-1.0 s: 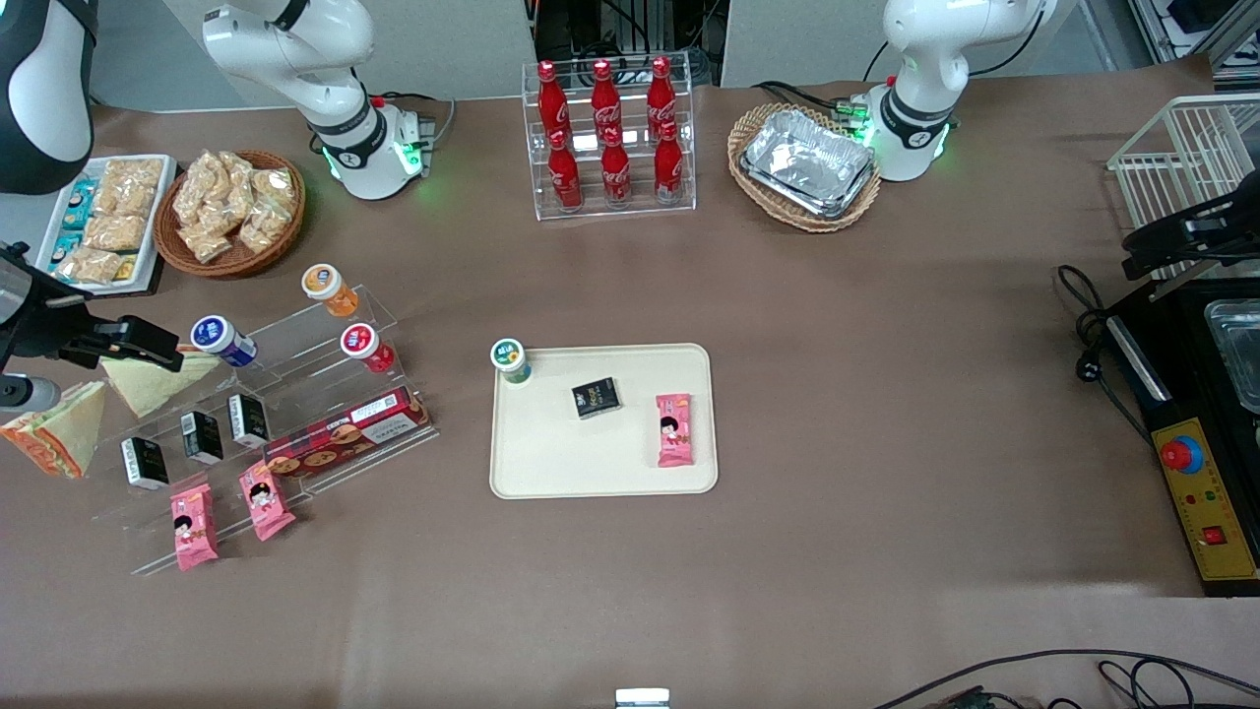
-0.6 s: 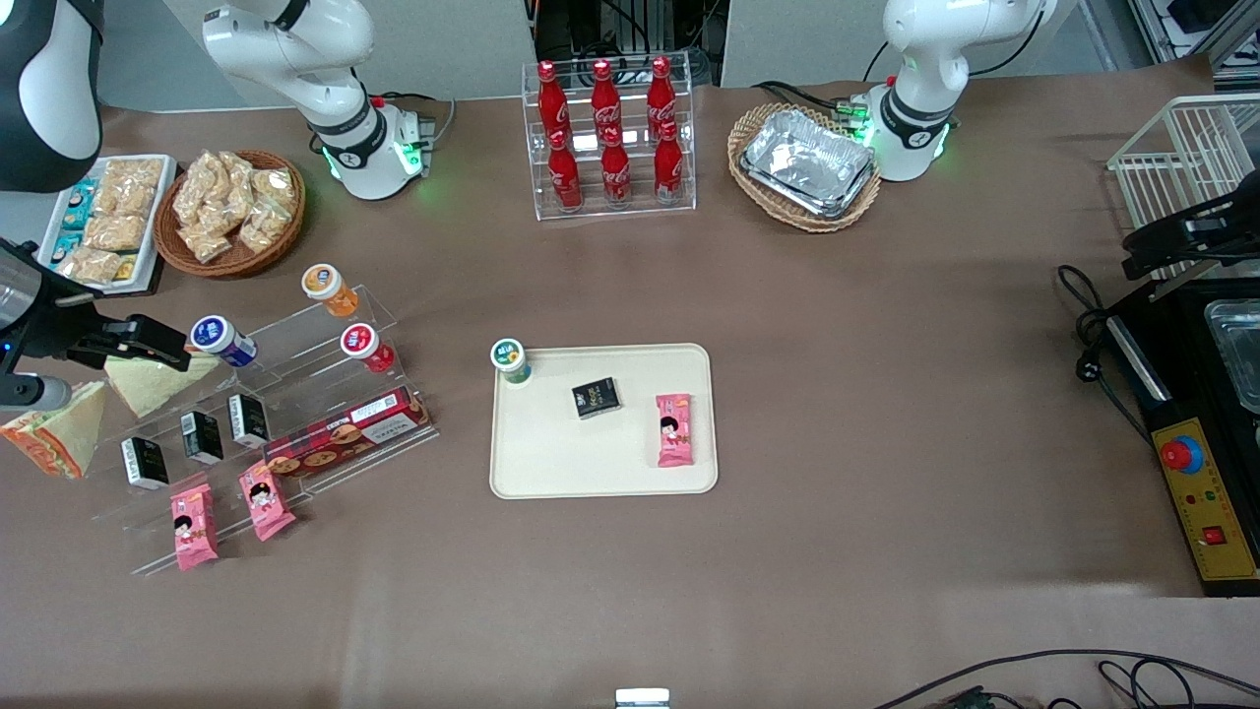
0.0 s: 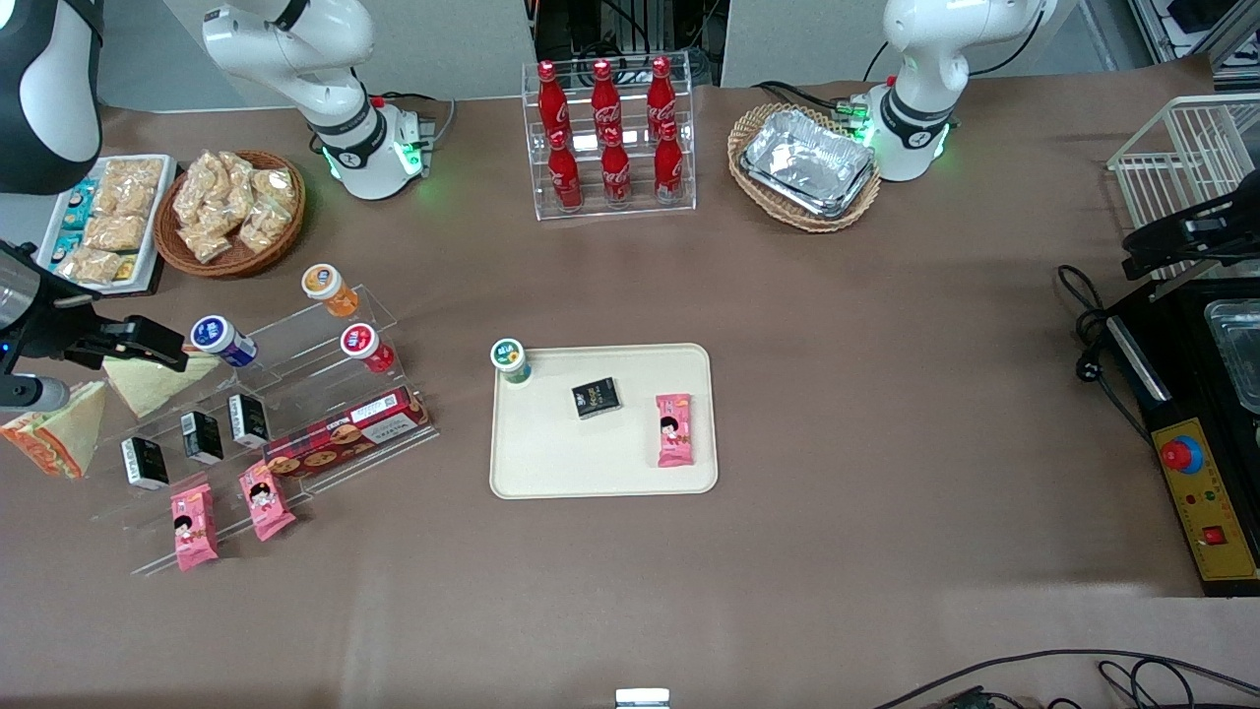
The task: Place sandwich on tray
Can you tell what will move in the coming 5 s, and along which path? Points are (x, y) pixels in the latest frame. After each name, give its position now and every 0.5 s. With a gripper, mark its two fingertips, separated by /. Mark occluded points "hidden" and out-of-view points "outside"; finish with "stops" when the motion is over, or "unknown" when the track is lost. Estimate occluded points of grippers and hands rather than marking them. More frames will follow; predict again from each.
wrapped triangular sandwich with orange filling: (59, 429) (59, 429) (59, 429) (59, 429) (59, 429) (59, 429) (55, 431) (56, 434) (122, 435) (283, 428) (427, 431)
black two-finger gripper: (187, 366)/(183, 347) (150, 369)/(147, 348) (80, 377)/(74, 356) (36, 410)/(30, 386) (38, 422)/(32, 400) (75, 422)/(69, 402) (74, 425)/(67, 405) (70, 429)/(61, 406) (129, 430)/(121, 401) (270, 431)/(276, 398) (423, 437)/(427, 403)

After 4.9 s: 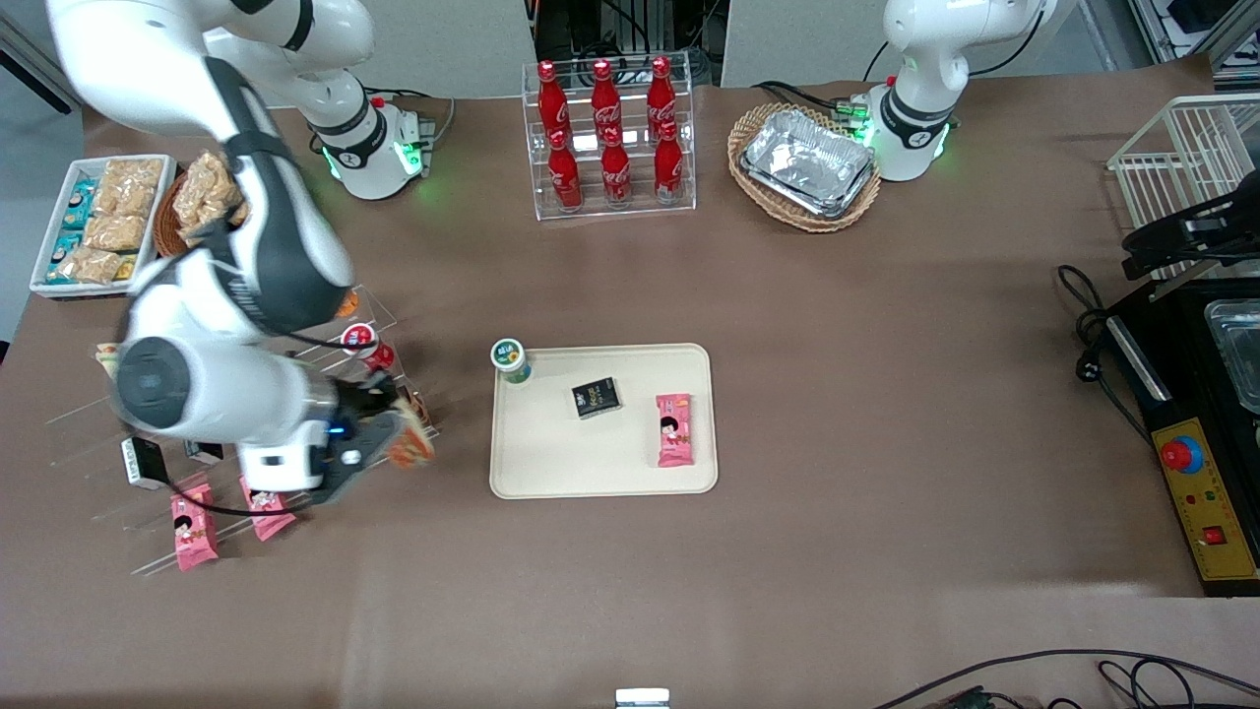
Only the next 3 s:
wrapped triangular sandwich with orange filling: (402, 429) (518, 438) (569, 449) stops
black two-finger gripper: (394, 433)/(396, 400) (525, 448)/(536, 416) (583, 461)/(595, 431) (588, 464)/(600, 433) (575, 469)/(589, 425) (413, 434)/(427, 399) (252, 398)/(266, 372)

